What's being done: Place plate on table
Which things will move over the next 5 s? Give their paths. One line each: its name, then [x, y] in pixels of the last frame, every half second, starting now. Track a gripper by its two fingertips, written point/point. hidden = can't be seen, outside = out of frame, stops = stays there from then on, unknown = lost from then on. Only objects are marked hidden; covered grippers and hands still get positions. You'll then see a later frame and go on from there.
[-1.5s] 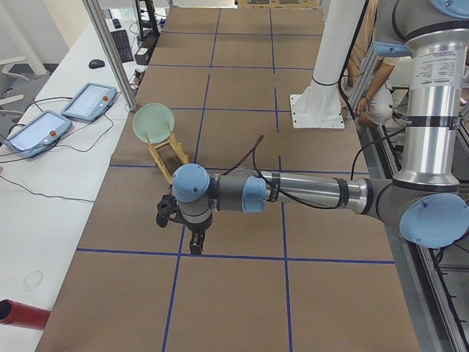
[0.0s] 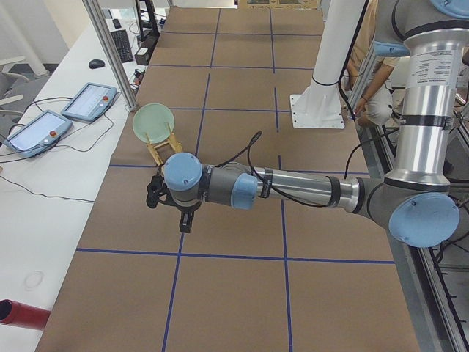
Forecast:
pale green plate: [153, 123] [153, 123] [153, 123] [153, 123] [153, 123] [153, 123] [153, 123] [153, 123] [147, 106] [162, 92] [190, 94]
black robot gripper: [185, 232]/[186, 228] [170, 194]/[172, 190] [155, 156]/[158, 152] [154, 139]/[157, 136] [155, 127]/[159, 124] [154, 122]/[157, 120] [152, 118]/[155, 116] [150, 114]/[153, 112] [147, 95]/[150, 92] [162, 78]/[165, 76] [185, 79]/[188, 77]

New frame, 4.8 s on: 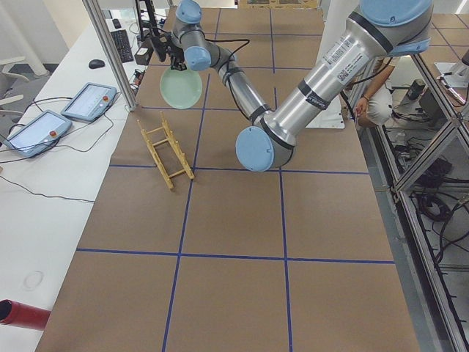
pale green plate: [181, 88] [200, 102] [219, 116] [238, 130] [240, 133] stops
black robot gripper: [177, 71]/[181, 70] [194, 88]/[197, 86] [210, 105]/[212, 103] [226, 122]/[228, 120] [221, 120]/[223, 117] [204, 124]/[206, 121] [194, 175]/[196, 172] [185, 227]/[186, 223] [192, 254]/[194, 250] [211, 268]/[211, 263] [214, 273]/[215, 269]

